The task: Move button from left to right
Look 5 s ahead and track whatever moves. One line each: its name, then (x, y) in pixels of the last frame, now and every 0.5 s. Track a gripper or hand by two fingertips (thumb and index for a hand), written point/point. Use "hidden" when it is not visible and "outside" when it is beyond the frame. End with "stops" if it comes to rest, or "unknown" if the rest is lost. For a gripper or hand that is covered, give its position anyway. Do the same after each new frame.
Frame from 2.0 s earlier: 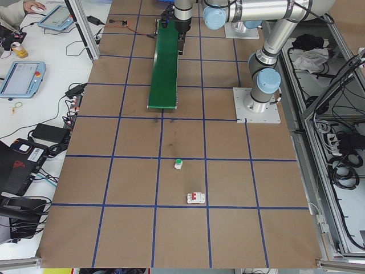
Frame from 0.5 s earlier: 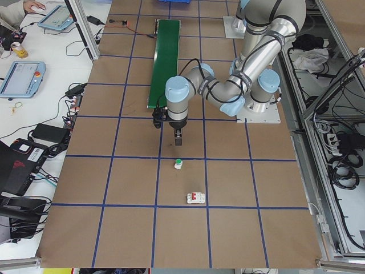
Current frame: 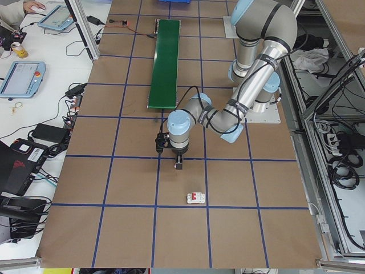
white push button with green cap: (179, 164) (179, 164) (179, 164) (178, 164) (175, 150) (172, 137) (168, 119) (163, 97) stops
robot gripper: (179, 169)/(179, 163) (177, 172)/(179, 165) (175, 174)/(179, 167) (173, 176)/(179, 168) (171, 160)/(177, 155) (168, 145)/(175, 142) (165, 125)/(171, 125) (160, 103)/(166, 103) (158, 102)/(164, 103) (157, 102)/(163, 102) (157, 100)/(162, 100)

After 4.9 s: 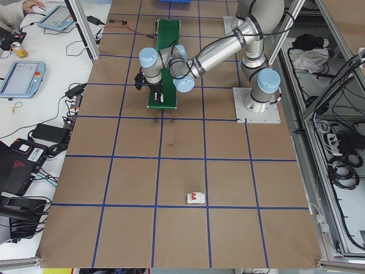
white push button with green cap: (161, 97) (162, 93) (163, 88) (164, 83) (164, 77) (165, 70) (166, 65) (166, 59) (167, 54) (167, 49) (168, 46)
robot gripper: (156, 102)/(161, 102) (161, 92)/(164, 91) (167, 82)/(167, 80) (171, 75)/(170, 71) (172, 72)/(172, 68) (173, 70)/(173, 67) (173, 70)/(173, 66) (173, 69)/(173, 65) stops
human hand: (34, 11)/(44, 7) (27, 18)/(35, 15) (20, 25)/(26, 23) (15, 30)/(19, 29) stops

